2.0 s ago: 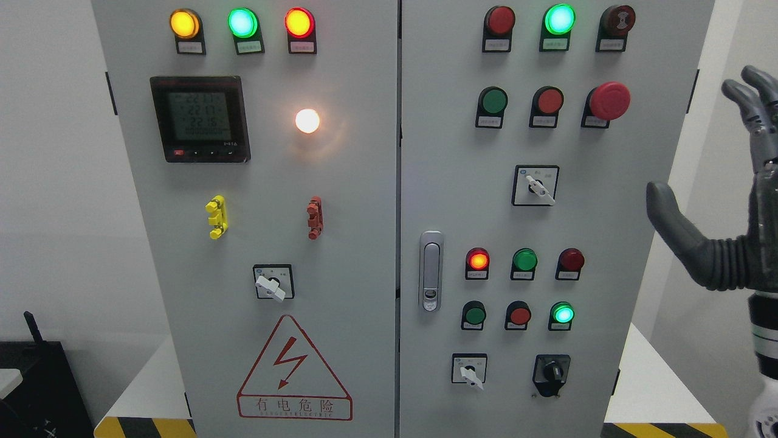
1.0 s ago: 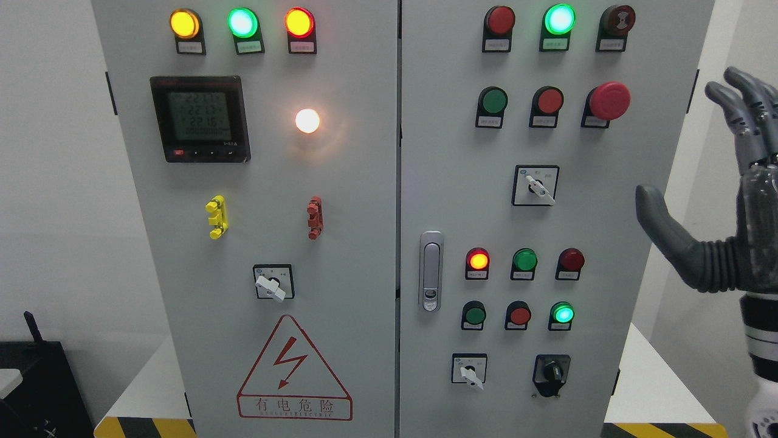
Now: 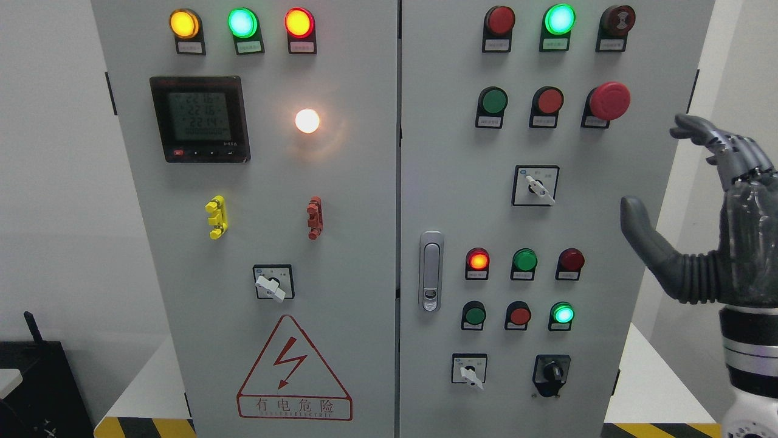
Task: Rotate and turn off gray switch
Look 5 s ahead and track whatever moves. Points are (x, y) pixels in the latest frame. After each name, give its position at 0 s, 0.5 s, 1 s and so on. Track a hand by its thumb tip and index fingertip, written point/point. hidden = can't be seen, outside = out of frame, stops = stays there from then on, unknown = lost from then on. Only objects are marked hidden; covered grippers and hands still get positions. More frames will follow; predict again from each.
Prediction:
gray five-fingered robot hand: (628, 201)/(673, 131) (592, 214)/(628, 167) (561, 217)/(596, 184) (543, 208)/(578, 188) (534, 201)/(570, 186) (529, 201)/(565, 189) (525, 198)/(561, 188) (524, 192)/(558, 189) (520, 191)/(553, 191) stops

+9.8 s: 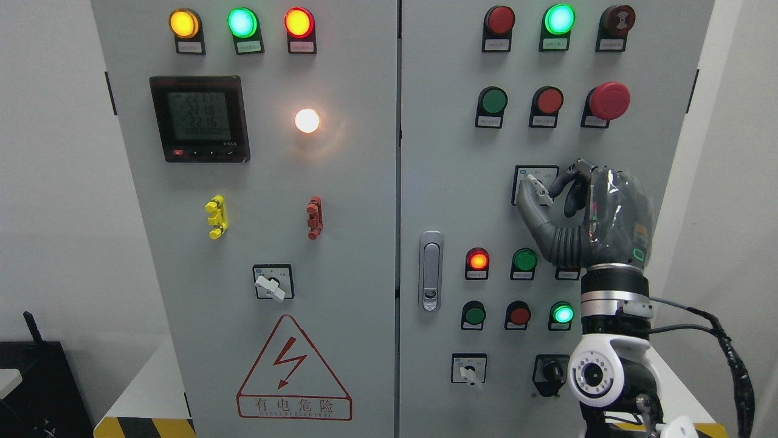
gray five-fingered robot hand: (524, 183)/(550, 192) (524, 181)/(548, 195) (529, 178)/(547, 198) (531, 177)/(547, 200) (526, 178)/(546, 200) (521, 180)/(545, 201) (527, 182)/(551, 201) (530, 184)/(555, 202) (520, 204)/(547, 209) (504, 254)/(526, 225) (540, 283)/(564, 223)

